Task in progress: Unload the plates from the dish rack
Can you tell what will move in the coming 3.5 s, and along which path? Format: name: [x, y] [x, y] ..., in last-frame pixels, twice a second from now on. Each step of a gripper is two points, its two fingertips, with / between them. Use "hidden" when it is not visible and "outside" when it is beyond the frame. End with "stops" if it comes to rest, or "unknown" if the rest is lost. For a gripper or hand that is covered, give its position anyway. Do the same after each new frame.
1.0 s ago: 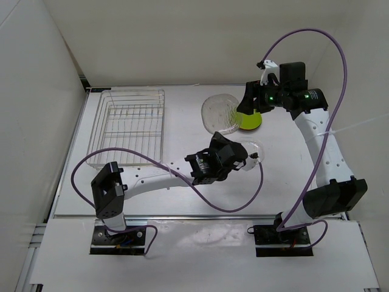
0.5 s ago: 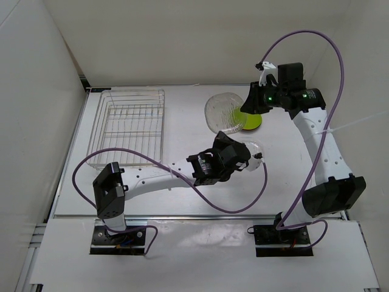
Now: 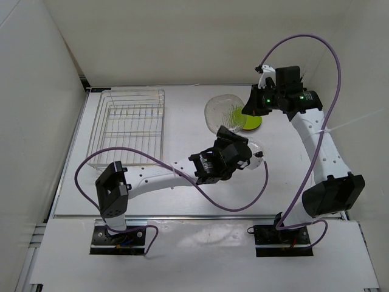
clear glass plate: [226, 114] [248, 131] [252, 139] [248, 143] [247, 148] stops
robot's left gripper: [223, 126]/[220, 137] [191, 107]/[198, 128] [133, 79]/[154, 89] [135, 84]/[156, 93] [135, 85]/[156, 94] [136, 86]/[157, 95] [113, 115]/[134, 117] [87, 128]/[107, 124]
robot's right gripper: [243, 111]/[243, 111] [273, 126]/[273, 126] [267, 138]/[267, 138] [263, 143]/[263, 143] [263, 147]/[263, 147] [256, 147]/[271, 149] [280, 133]/[300, 137] [309, 134]/[332, 141]

